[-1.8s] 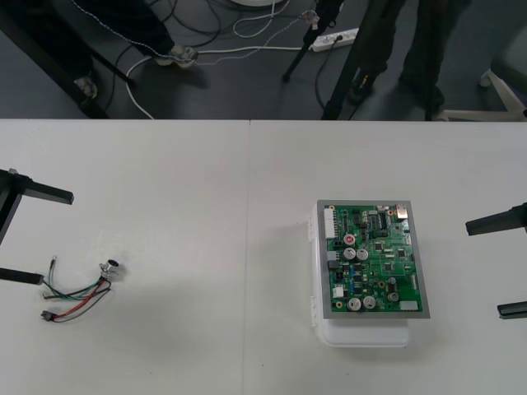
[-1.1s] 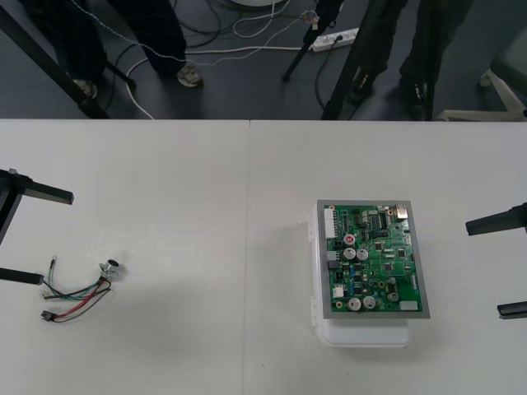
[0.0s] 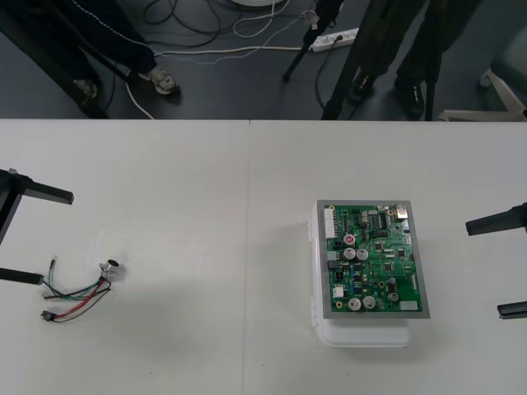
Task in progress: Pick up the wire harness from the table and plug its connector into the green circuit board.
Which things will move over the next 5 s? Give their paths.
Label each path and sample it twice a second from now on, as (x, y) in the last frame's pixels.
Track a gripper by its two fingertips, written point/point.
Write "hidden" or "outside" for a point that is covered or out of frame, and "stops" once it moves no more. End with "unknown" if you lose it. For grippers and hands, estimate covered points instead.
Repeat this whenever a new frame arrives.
robot's left gripper: (36, 278)/(66, 207) (36, 278)/(66, 207) (36, 278)/(66, 207) (44, 293)/(72, 224) (40, 275)/(67, 214) (36, 258)/(70, 204) (44, 267)/(89, 230) (63, 234)/(104, 221) (81, 216)/(110, 238) (87, 222)/(111, 253) (85, 234)/(102, 272)
robot's right gripper: (493, 302)/(466, 231) (493, 302)/(466, 231) (493, 302)/(466, 231) (493, 303)/(466, 231) (494, 308)/(467, 236) (503, 316)/(472, 243) (504, 295)/(479, 225) (499, 273)/(483, 205) (505, 276)/(480, 203) (486, 287)/(465, 208) (469, 290)/(452, 212)

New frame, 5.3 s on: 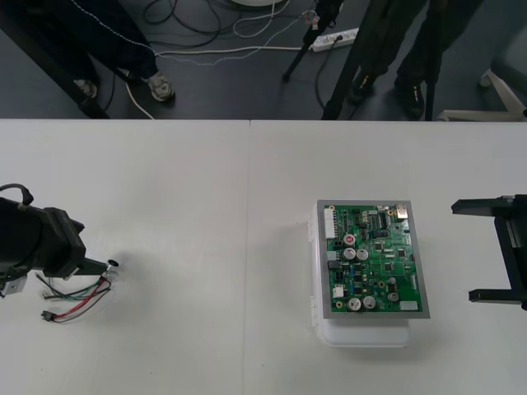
multicolored wire harness: (81, 290) (81, 290) (81, 290) (81, 290) (81, 290) (81, 290) (82, 291) (82, 288) (90, 278) (95, 262) (94, 249)
robot's left gripper: (76, 235)/(95, 271) (81, 243)/(101, 275) (89, 249)/(111, 279) (94, 260)/(114, 290) (99, 260)/(119, 290) (98, 258)/(119, 289) (104, 270)/(112, 281) (103, 266)/(111, 276) (111, 255)/(119, 265) (117, 233)/(126, 242) (106, 219)/(114, 225)
robot's right gripper: (469, 285)/(454, 208) (469, 277)/(457, 202) (469, 277)/(458, 202) (471, 274)/(460, 201) (471, 274)/(460, 201) (472, 274)/(461, 200) stops

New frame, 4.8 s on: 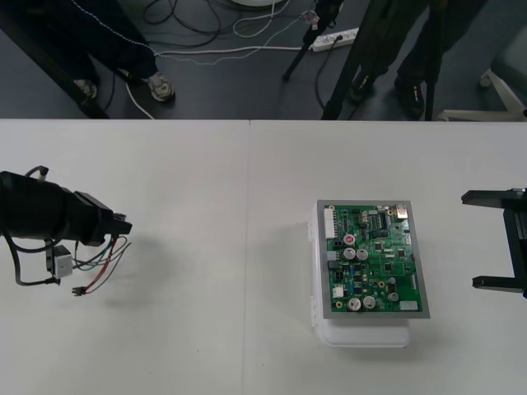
multicolored wire harness: (97, 252) (93, 247) (108, 252) (126, 252) (155, 238) (171, 213) (189, 190) (215, 195) (246, 218) (277, 231) (305, 205)
robot's left gripper: (115, 225)/(123, 231) (101, 216)/(109, 220) (113, 221)/(120, 215) (130, 223)/(135, 208) (159, 216)/(162, 199) (174, 191)/(175, 169) (203, 181)/(204, 157) (222, 186)/(223, 161) (231, 229)/(233, 206) (263, 223)/(263, 201) (288, 209)/(283, 189)

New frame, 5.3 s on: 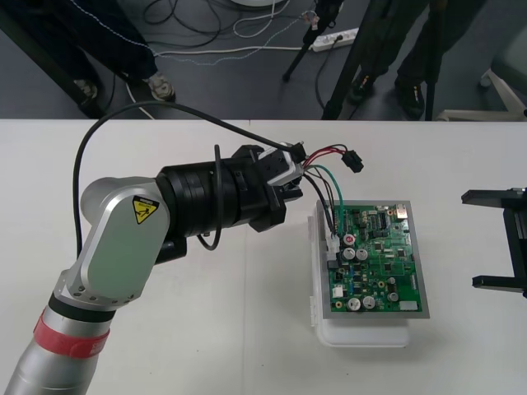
multicolored wire harness: (322, 189) (331, 184) (340, 179) (341, 178) (342, 174) (342, 172) stops
robot's left gripper: (294, 196)/(287, 177) (303, 187)/(295, 169) (306, 185)/(298, 166) (306, 184)/(299, 165) (307, 180)/(300, 161) stops
robot's right gripper: (473, 271)/(463, 198) (477, 272)/(466, 198) (488, 273)/(472, 196) (455, 232)/(450, 169) (427, 200)/(438, 150) (398, 174)/(419, 135) (358, 160)/(388, 136) (344, 167)/(374, 143) (348, 156)/(380, 133) (349, 155)/(382, 131) (359, 148)/(373, 137)

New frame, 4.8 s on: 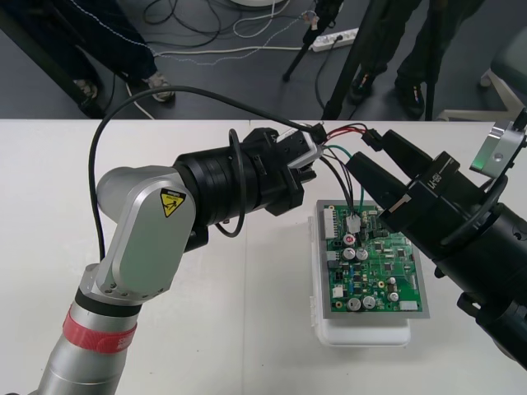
multicolored wire harness: (342, 171) (343, 168) (343, 168) (344, 172) (355, 170) (381, 179) (406, 201) (404, 219) (390, 222) (374, 215) (358, 207)
robot's left gripper: (307, 178)/(299, 159) (311, 176)/(302, 158) (311, 176)/(302, 158) (315, 192)/(292, 140) (316, 190)/(292, 138) (310, 196)/(287, 143) (282, 205)/(264, 151) (250, 214)/(240, 158) (224, 213)/(224, 153) (210, 221)/(218, 156) (226, 224)/(235, 150)
robot's right gripper: (353, 153)/(379, 133) (365, 142)/(367, 141) (364, 142)/(366, 141) (364, 142)/(366, 141) (375, 140)/(377, 139) (412, 157)/(414, 154) (455, 184)/(456, 180) (450, 215)/(449, 211) (438, 198)/(437, 194) (419, 182)/(418, 178) (391, 183)/(391, 179)

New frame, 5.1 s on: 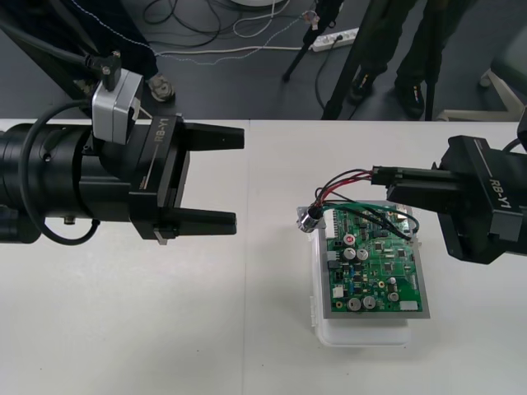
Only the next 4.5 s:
multicolored wire harness: (355, 206) (338, 206) (320, 207) (315, 204) (317, 203) (317, 202) (318, 201) (317, 202) (315, 204) (313, 205)
robot's left gripper: (232, 225)/(241, 150) (259, 223)/(270, 143) (276, 228)/(289, 148) (286, 235)/(297, 161) (300, 223)/(310, 150) (309, 228)/(320, 154) (315, 224)/(324, 153) (317, 216)/(325, 155) (321, 183)/(321, 181) (320, 182)/(321, 181)
robot's right gripper: (388, 183)/(388, 179) (362, 190)/(361, 185) (349, 186)/(349, 182) (345, 184)/(345, 180) (346, 178)/(346, 174) (346, 177)/(345, 173) stops

